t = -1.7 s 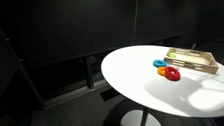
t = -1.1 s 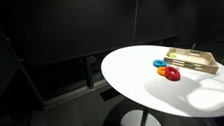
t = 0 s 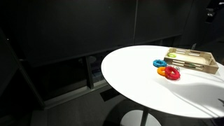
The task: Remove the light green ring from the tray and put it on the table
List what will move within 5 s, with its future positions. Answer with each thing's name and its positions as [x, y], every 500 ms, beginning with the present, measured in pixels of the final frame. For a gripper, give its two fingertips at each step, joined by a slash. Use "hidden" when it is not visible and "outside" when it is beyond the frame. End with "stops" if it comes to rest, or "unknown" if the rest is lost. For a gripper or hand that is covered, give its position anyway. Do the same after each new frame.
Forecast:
gripper: outside/[210, 23] [217, 27]/[200, 27] [213, 35]/[196, 36] [212, 35]/[195, 36] [211, 33]/[194, 34] [204, 34]/[188, 34] [198, 40]/[184, 41] [193, 43]/[180, 44] [188, 47]/[176, 48] [187, 48]/[175, 49] [187, 50]/[175, 51]

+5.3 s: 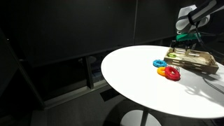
light green ring: [172, 55] [172, 55] [172, 55] [173, 56] [174, 56] [176, 54] [178, 51] [178, 50] [177, 53] [176, 58] [177, 67]
gripper: [186, 51]/[174, 51] [185, 52]/[173, 53] [185, 54]/[173, 55] [182, 56]/[175, 56] [179, 56]/[177, 56] [181, 56]/[179, 56] [183, 52]/[181, 52] [183, 51]/[181, 51] [182, 53]/[180, 53] [181, 57]/[178, 58] [182, 60]/[177, 62]

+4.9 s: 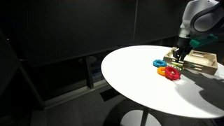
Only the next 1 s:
gripper: [181, 61]/[177, 62] [189, 57]/[179, 61] [203, 52]/[194, 56]

